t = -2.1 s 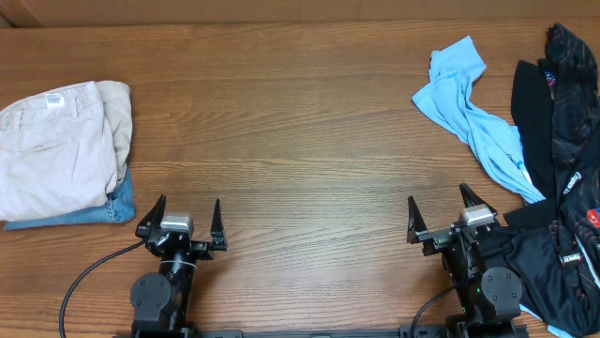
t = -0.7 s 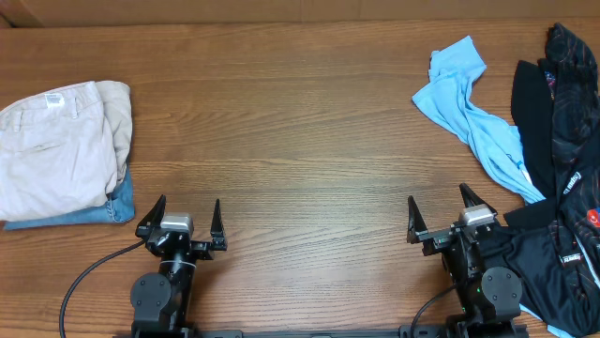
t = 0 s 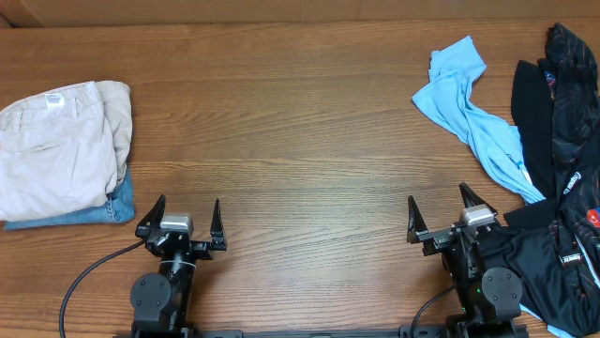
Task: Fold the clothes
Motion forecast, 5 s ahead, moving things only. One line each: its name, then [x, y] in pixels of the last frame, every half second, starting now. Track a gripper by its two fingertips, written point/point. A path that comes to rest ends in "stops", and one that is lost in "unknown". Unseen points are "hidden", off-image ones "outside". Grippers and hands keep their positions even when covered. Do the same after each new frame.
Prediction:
black printed cycling jersey: [574, 164] [574, 164] [574, 164] [574, 164] [574, 164] [574, 164] [574, 164] [556, 164] [509, 162] [458, 154] [421, 157]
robot's left gripper: [166, 197]/[217, 200] [154, 191]/[208, 193] [155, 169]/[209, 169] [158, 146]/[212, 147] [158, 146]/[213, 148] [158, 146]/[213, 148] [158, 146]/[213, 147] [158, 146]/[213, 147] [158, 146]/[213, 147] [159, 146]/[213, 148] [167, 144]/[217, 145]
robot's right gripper: [411, 198]/[460, 185] [431, 189]/[480, 187] [446, 154]/[500, 161] [497, 142]/[543, 168] [540, 182]/[575, 213] [546, 191]/[575, 216] [570, 211]/[572, 214] [543, 150]/[544, 150] [392, 133]/[393, 133] [307, 145]/[307, 145] [304, 144]/[339, 131]

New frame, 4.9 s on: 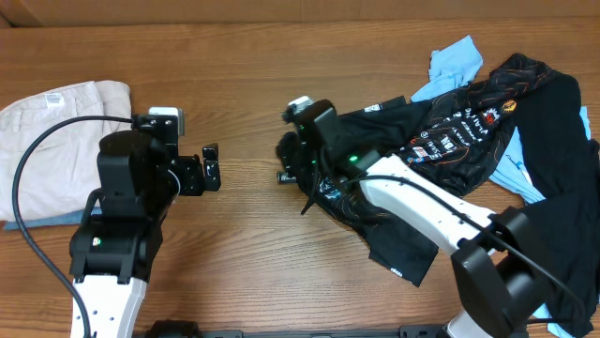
black printed cycling jersey: [425, 156] [408, 163] [405, 164] [405, 164] [386, 144] [358, 133] [300, 128] [299, 127] [299, 127] [297, 127] [291, 127]
robot's left gripper: [163, 146]/[215, 147] [219, 131]/[265, 142] [256, 149]/[293, 159] [286, 154]/[291, 156] [246, 92]/[247, 93] [230, 85]/[230, 85] [138, 75]/[176, 68] [195, 180]/[233, 164] [226, 197]/[250, 185] [241, 194]/[241, 194] [176, 174]/[176, 174]
robot's right gripper: [286, 152]/[315, 138] [397, 122]/[442, 122] [418, 135]/[464, 139] [417, 136]/[462, 141] [417, 138]/[462, 143] [417, 140]/[462, 145] [417, 142]/[462, 146] [417, 142]/[463, 146] [417, 143]/[463, 147] [417, 144]/[463, 148] [412, 142]/[459, 146]

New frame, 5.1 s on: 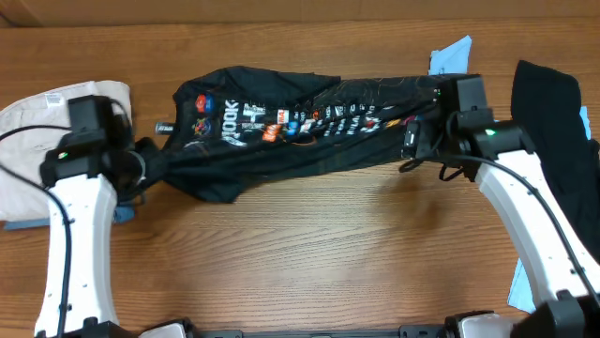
black printed cycling jersey: [290, 127] [290, 128] [290, 128] [292, 130] [299, 135] stops
robot's right gripper: [410, 143]/[455, 147] [395, 131]/[428, 137] [385, 137]/[407, 142] [401, 148]/[402, 148] [425, 185]/[432, 186] [410, 150]/[428, 154] [426, 152]/[446, 160] [417, 159]/[434, 166] [422, 165]/[431, 169] [423, 172]/[434, 176] [427, 170]/[437, 175]

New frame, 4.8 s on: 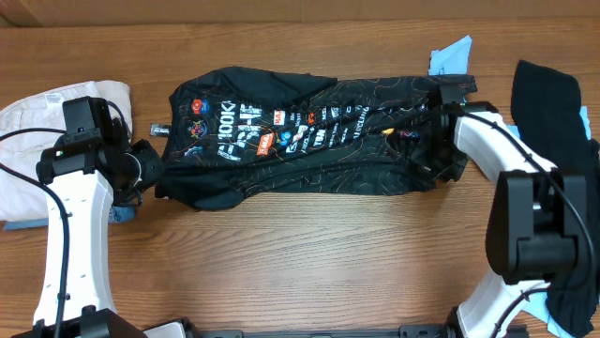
black printed cycling jersey: [303, 136] [303, 137] [303, 138] [303, 138] [303, 138] [303, 138] [299, 135] [294, 130] [272, 115] [305, 122] [311, 106]
robot's left gripper: [155, 176]/[156, 175] [155, 176]/[156, 175] [153, 178]/[157, 175] [125, 189]/[149, 174] [142, 183]/[159, 173] [148, 183]/[169, 171] [168, 183]/[168, 183] [154, 161]/[154, 161] [92, 102]/[92, 102] [82, 71]/[82, 71] [93, 49]/[93, 48]
robot's right gripper: [425, 171]/[435, 175] [426, 171]/[439, 177] [424, 172]/[438, 178] [424, 174]/[438, 179] [424, 175]/[438, 180] [425, 175]/[438, 181] [431, 179]/[431, 180] [435, 165]/[435, 165] [512, 87]/[512, 87] [595, 74]/[596, 74] [538, 50]/[538, 50]

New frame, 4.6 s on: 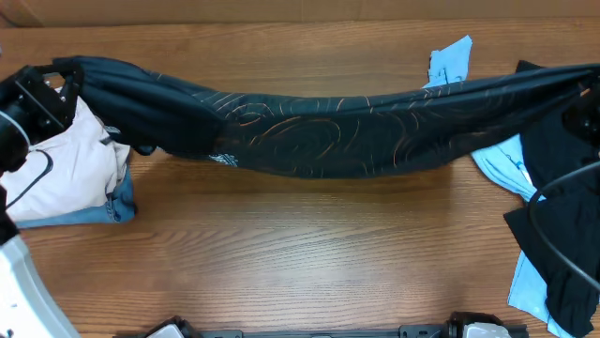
black printed cycling jersey: [314, 125] [311, 101] [307, 77] [306, 70] [311, 125] [307, 129] [296, 129] [295, 122] stops
robot's left gripper: [75, 69]/[75, 69] [106, 24]/[106, 24] outside [164, 77]/[165, 77] [181, 172]/[181, 172] [148, 217]/[148, 217] [143, 179]/[143, 179] [146, 147]/[146, 146] [152, 136]/[152, 135] [147, 140]/[170, 124] [155, 187]/[180, 168]
robot's right gripper: outside [520, 42]/[520, 42] outside [517, 78]/[517, 79] [482, 174]/[483, 174] [473, 216]/[473, 216] [470, 179]/[470, 179] [464, 135]/[465, 135] [448, 135]/[449, 135] [433, 134]/[457, 140] [430, 163]/[451, 169]

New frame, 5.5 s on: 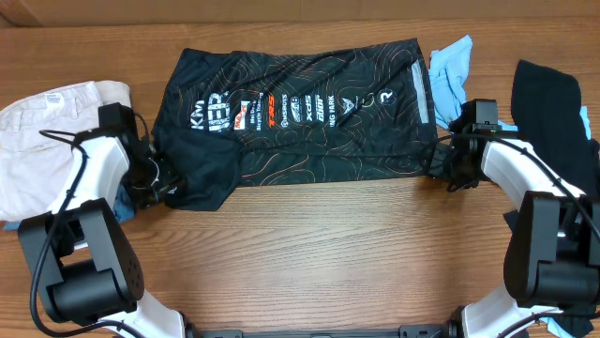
black printed cycling jersey: [295, 121] [296, 120] [297, 118] [298, 117] [298, 117] [298, 118] [298, 118] [299, 151] [300, 160] [294, 163] [292, 165]
robot's left gripper: [163, 200]/[186, 184] [196, 162]/[196, 162] [176, 137]/[178, 136] [152, 165]/[173, 152] [154, 177]/[174, 165] [162, 187]/[184, 173] [172, 183]/[174, 182] [163, 222]/[163, 222] [157, 229]/[157, 229] [117, 206]/[153, 181] [126, 142]/[158, 126]
robot's right gripper: [428, 171]/[446, 176] [428, 173]/[445, 178] [428, 173]/[445, 178] [428, 173]/[445, 178] [422, 173]/[442, 179] [424, 168]/[438, 173] [432, 170]/[432, 170] [445, 209]/[446, 209] [451, 224]/[452, 224] [461, 185]/[477, 194] [436, 158]/[456, 165]

